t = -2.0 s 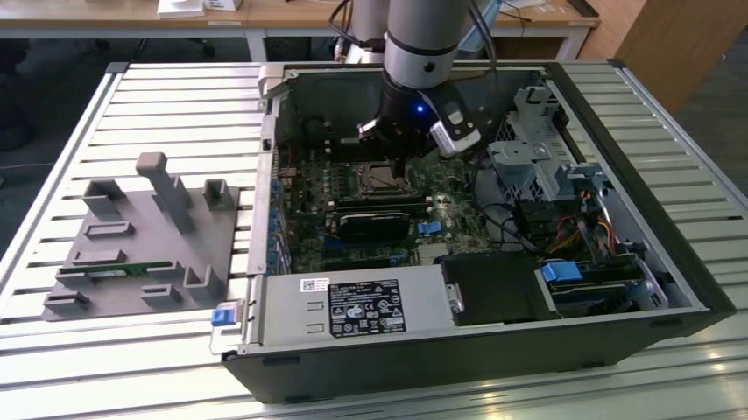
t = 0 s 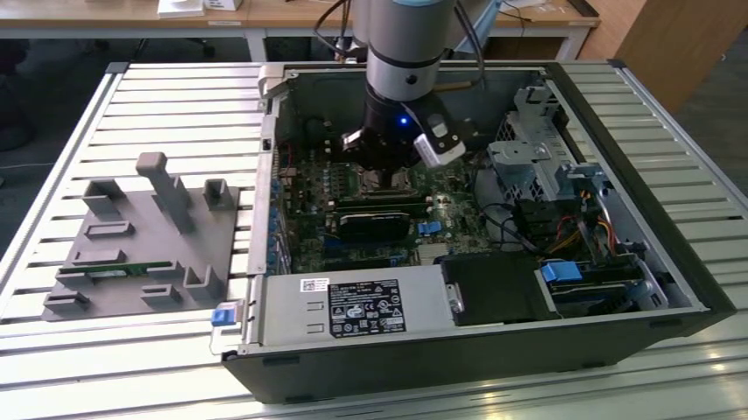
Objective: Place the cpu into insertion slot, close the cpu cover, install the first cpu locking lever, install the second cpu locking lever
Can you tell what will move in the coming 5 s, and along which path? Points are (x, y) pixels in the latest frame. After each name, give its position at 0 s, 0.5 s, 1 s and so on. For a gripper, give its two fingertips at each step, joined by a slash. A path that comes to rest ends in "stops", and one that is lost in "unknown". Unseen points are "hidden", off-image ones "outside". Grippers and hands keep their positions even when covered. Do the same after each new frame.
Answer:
gripper: (385, 188)/(384, 188) (382, 190)/(382, 190) (381, 193)/(381, 193) (382, 194)/(381, 194) (382, 195)/(381, 195) (381, 195)/(381, 195) (380, 196)/(379, 196) (379, 196)/(379, 196) (378, 197)/(378, 197) stops

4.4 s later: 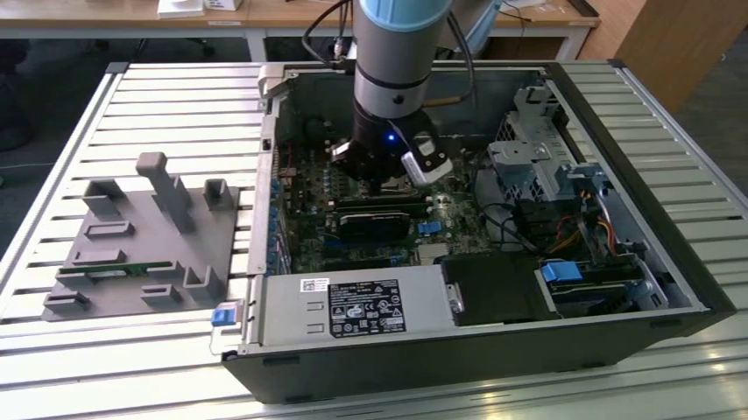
gripper: (374, 196)/(374, 196) (373, 198)/(373, 198) (373, 200)/(373, 200) (371, 201)/(371, 201) (369, 202)/(369, 202) (365, 201)/(364, 201) stops

